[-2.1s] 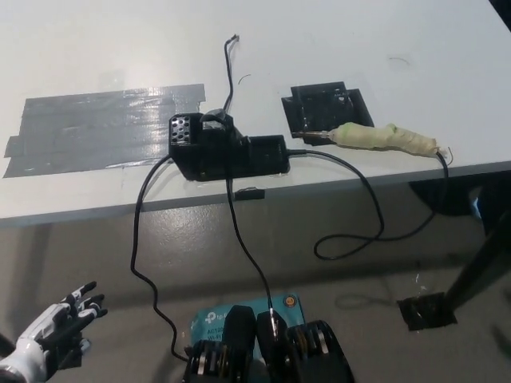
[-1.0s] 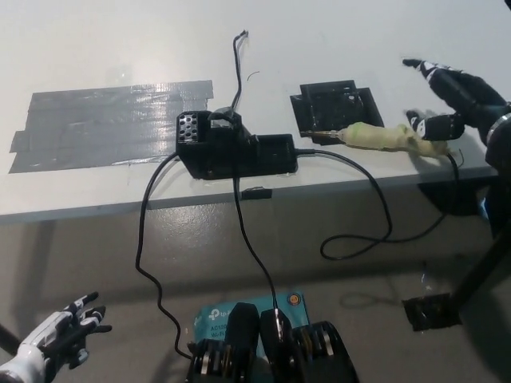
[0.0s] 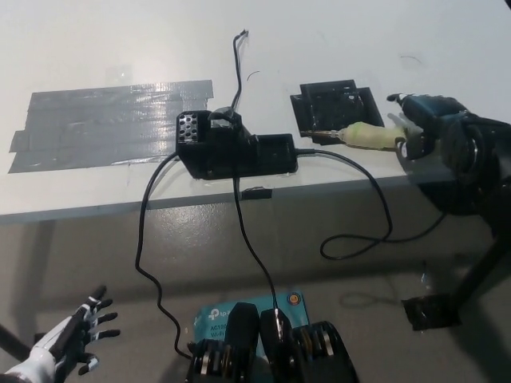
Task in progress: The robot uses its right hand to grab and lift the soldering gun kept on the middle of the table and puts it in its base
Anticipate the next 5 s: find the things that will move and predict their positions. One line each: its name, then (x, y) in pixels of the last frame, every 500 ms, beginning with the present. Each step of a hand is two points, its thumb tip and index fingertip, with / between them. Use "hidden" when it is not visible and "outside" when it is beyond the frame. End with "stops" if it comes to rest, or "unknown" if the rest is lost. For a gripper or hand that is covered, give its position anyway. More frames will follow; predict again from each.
soldering iron with yellow-green taped handle: (382, 138) (382, 138) (382, 138) (381, 136) (381, 136) (378, 138) (380, 138) (383, 136) (358, 93) (326, 49) (310, 60)
left robot hand: (81, 372)/(119, 333) (83, 370)/(121, 329) (89, 364)/(128, 323) (97, 364)/(135, 322) (104, 362)/(141, 319) (109, 360)/(147, 316) (108, 364)/(147, 320) (105, 369)/(144, 326) stops
right robot hand: (398, 141)/(388, 98) (397, 149)/(384, 108) (407, 157)/(394, 123) (406, 155)/(395, 123) (405, 153)/(395, 121) (402, 155)/(392, 124) (406, 154)/(398, 124) (411, 150)/(404, 121) (395, 105)/(387, 74) (363, 62)/(353, 29) (351, 69)/(336, 35)

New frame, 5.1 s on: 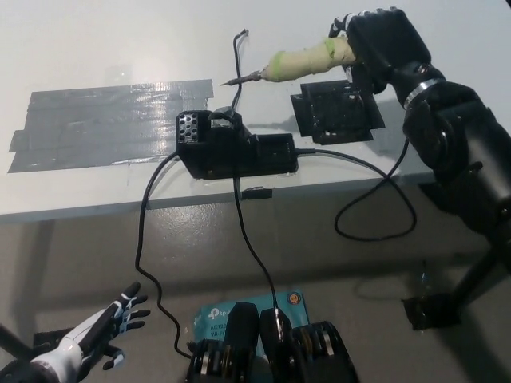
soldering iron with yellow-green taped handle: (307, 62) (321, 64) (325, 73) (330, 82) (322, 79) (315, 68) (315, 75) (312, 87) (300, 88) (281, 93) (271, 97)
left robot hand: (105, 368)/(144, 324) (104, 368)/(143, 324) (104, 368)/(143, 325) (105, 369)/(144, 325) (105, 369)/(145, 325) (106, 369)/(146, 325) (106, 369)/(146, 325) (107, 369)/(147, 326) (108, 369)/(148, 326) (111, 369)/(152, 326) (115, 367)/(156, 324)
right robot hand: (348, 70)/(332, 37) (368, 69)/(350, 34) (370, 77)/(352, 43) (372, 87)/(354, 54) (365, 83)/(347, 51) (360, 72)/(341, 39) (360, 79)/(341, 46) (357, 90)/(338, 57) (344, 90)/(324, 58) (324, 94)/(303, 63) (310, 101)/(289, 70)

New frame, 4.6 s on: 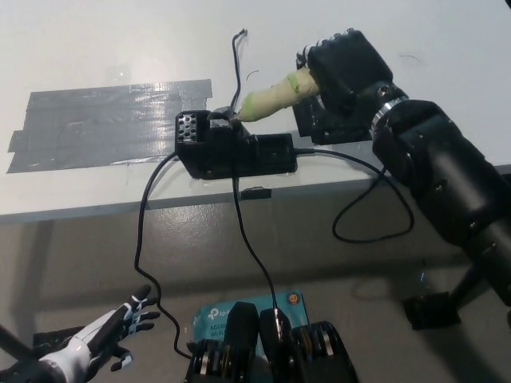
soldering iron with yellow-green taped handle: (277, 96) (270, 98) (262, 92) (259, 88) (263, 97) (261, 94) (265, 96) stops
left robot hand: (113, 369)/(153, 326) (116, 367)/(157, 324) (119, 362)/(160, 319) (121, 356)/(162, 312) (121, 355)/(161, 312) (120, 355)/(161, 312) (119, 357)/(160, 315) (118, 366)/(158, 325) (114, 375)/(153, 336) (110, 381)/(147, 350) (98, 381)/(135, 357)
right robot hand: (320, 97)/(299, 66) (307, 101)/(286, 71) (292, 95)/(269, 64) (284, 91)/(260, 60) (288, 104)/(267, 75) (284, 102)/(247, 58) (275, 108)/(224, 57) (281, 121)/(229, 61) outside outside outside

